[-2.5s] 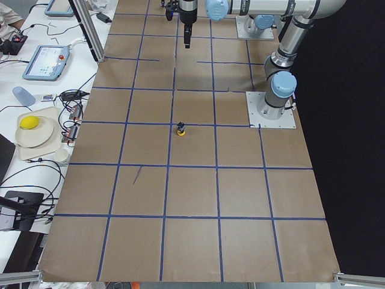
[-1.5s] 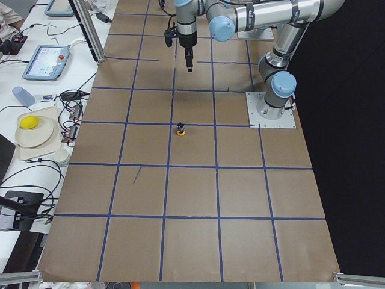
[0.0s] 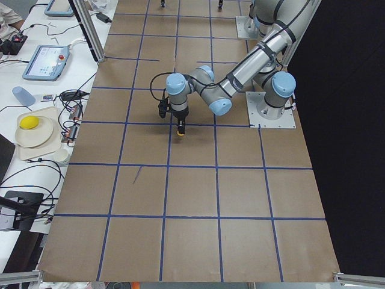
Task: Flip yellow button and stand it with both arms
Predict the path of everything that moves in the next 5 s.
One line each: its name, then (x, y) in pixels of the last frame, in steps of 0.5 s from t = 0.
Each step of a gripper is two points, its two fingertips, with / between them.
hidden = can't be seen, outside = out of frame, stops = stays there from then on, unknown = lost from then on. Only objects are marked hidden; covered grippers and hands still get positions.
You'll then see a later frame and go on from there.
yellow push button with black body: (181, 129) (181, 129) (181, 129) (177, 122) (169, 99) hidden hidden hidden hidden hidden hidden
robot's left gripper: (183, 135)/(184, 120) (181, 134)/(181, 119) (181, 134)/(181, 125) (178, 130)/(178, 122) (167, 94)/(166, 86) (167, 43)/(165, 34) (178, 11)/(176, 1) outside outside stops

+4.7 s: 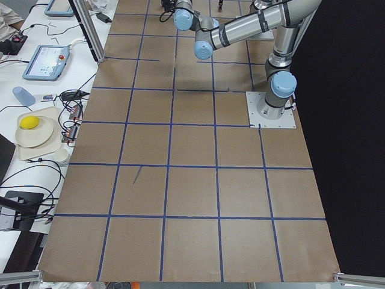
robot's left gripper: outside outside outside outside outside (165, 1)/outside (171, 35)/(168, 19) (168, 55)/(170, 43) (171, 57)/(174, 45) (178, 57)/(180, 45) (180, 58)/(182, 46)

